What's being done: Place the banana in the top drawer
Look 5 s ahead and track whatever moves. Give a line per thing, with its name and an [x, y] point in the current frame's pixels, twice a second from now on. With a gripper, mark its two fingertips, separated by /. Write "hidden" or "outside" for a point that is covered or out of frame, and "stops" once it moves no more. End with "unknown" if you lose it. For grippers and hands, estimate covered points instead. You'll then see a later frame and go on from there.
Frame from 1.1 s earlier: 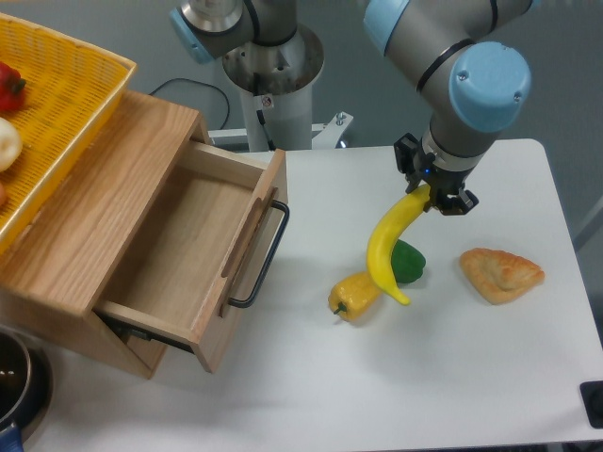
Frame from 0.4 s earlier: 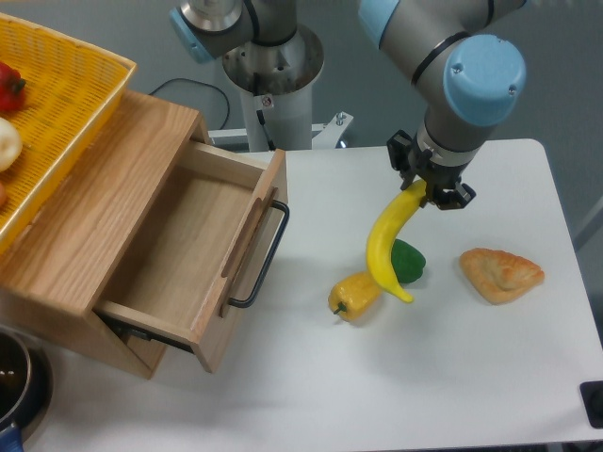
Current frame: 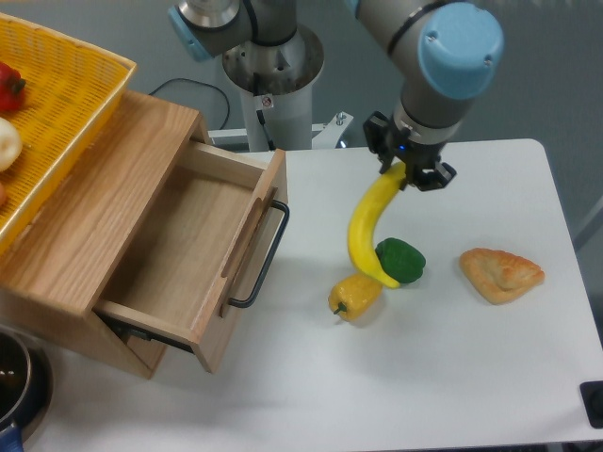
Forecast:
yellow banana: [372, 223] [323, 202] [296, 191] [252, 201] [202, 219] [178, 234] [174, 239] [175, 247] [176, 253] [177, 254] [181, 256]
gripper: [401, 179]/[395, 175] [351, 161]/[345, 157] [324, 145]/[318, 141] [282, 152]/[275, 147] [239, 170]/[232, 165] [217, 187]/[210, 181] [215, 193]/[208, 187] [216, 197]/[209, 190] [219, 207]/[212, 200] [220, 209]/[211, 200] [223, 212]/[208, 197]

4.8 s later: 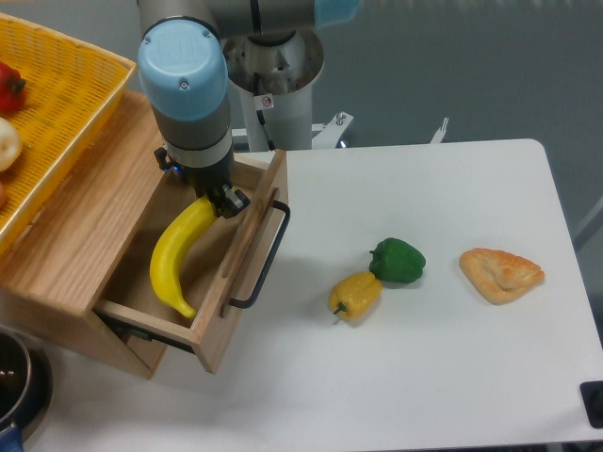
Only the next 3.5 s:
yellow banana: [177, 254] [186, 259] [183, 250] [187, 248] [193, 249] stops
gripper: [221, 210]/[211, 200] [225, 214]/[206, 195] [228, 215]/[207, 193] [235, 211]/[209, 185] [264, 205]/[229, 174] [354, 218]/[301, 186] [414, 256]/[361, 226] [460, 300]/[408, 266]

